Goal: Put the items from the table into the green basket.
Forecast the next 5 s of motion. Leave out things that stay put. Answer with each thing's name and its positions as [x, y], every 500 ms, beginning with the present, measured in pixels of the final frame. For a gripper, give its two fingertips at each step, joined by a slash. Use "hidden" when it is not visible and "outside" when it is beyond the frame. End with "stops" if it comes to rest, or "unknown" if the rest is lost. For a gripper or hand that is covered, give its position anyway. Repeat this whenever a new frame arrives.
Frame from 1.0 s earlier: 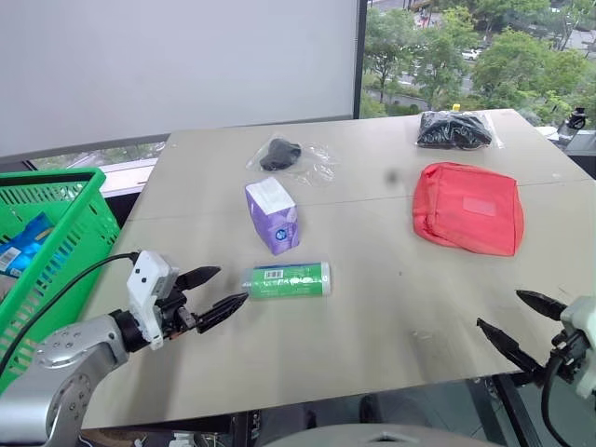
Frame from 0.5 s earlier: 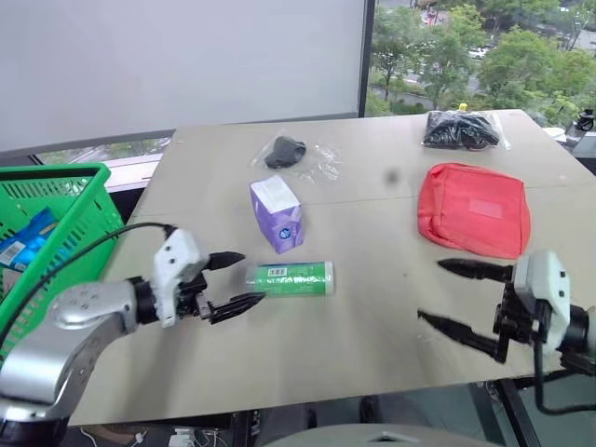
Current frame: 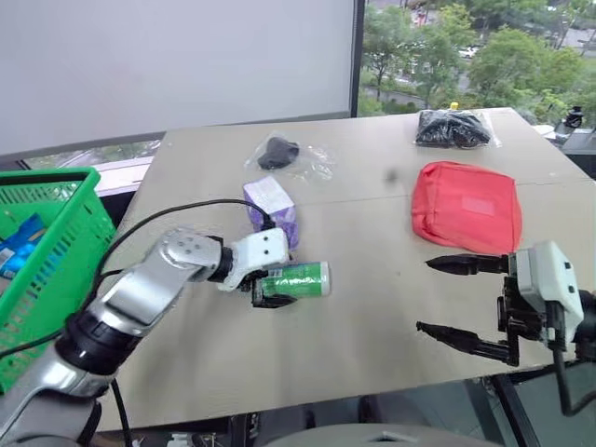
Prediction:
green lint roller refill: [287, 280] [277, 296] [48, 188] [21, 194] hidden [15, 242] [32, 266] [18, 279] [4, 292] stops
purple tissue pack: [271, 214] [250, 220] [277, 213] [311, 209] [317, 207] [316, 207] [309, 209] [293, 213] [277, 216] [273, 217] [277, 214]
left gripper: [292, 258]/[297, 299] [282, 277]/[293, 307] [45, 182]/[68, 177] [19, 186]/[42, 183] outside [14, 223]/[38, 226] [59, 228]/[104, 208] [154, 220]/[196, 212] [249, 212]/[287, 216] [262, 217]/[300, 223] [264, 218]/[299, 225]
right gripper: [426, 263]/[416, 325] [423, 258]/[408, 317] [382, 217]/[372, 278] [368, 205]/[365, 274] [363, 194]/[359, 263] [359, 174]/[347, 238] [372, 177]/[355, 237] [392, 189]/[370, 245] [412, 201]/[386, 253] stops

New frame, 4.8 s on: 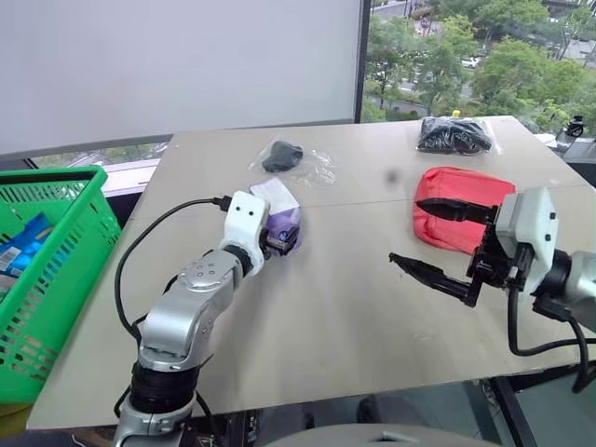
green lint roller refill: [1, 294] [2, 293] [3, 292] [4, 294] [11, 289] [20, 282] [22, 279] hidden hidden [14, 284] hidden
purple tissue pack: [274, 217] [282, 210] [270, 208] [200, 191] [183, 196] [182, 207] [169, 206] [116, 165] [63, 124] [3, 98] hidden
left gripper: [261, 220]/[299, 228] [269, 214]/[298, 220] [253, 211]/[281, 217] [175, 158]/[199, 198] [159, 161]/[185, 198] [162, 183]/[192, 203] [158, 194]/[192, 206] [102, 160]/[133, 167] [46, 126]/[73, 129] [28, 110]/[37, 111] [97, 110]/[122, 115]
right gripper: [415, 203]/[388, 256] [415, 200]/[388, 252] [415, 199]/[388, 251] [388, 188]/[366, 245] [374, 186]/[354, 244] [365, 187]/[345, 245] [359, 187]/[338, 245] [355, 185]/[336, 245] [351, 184]/[333, 245] [353, 176]/[336, 234] [376, 185]/[356, 235]

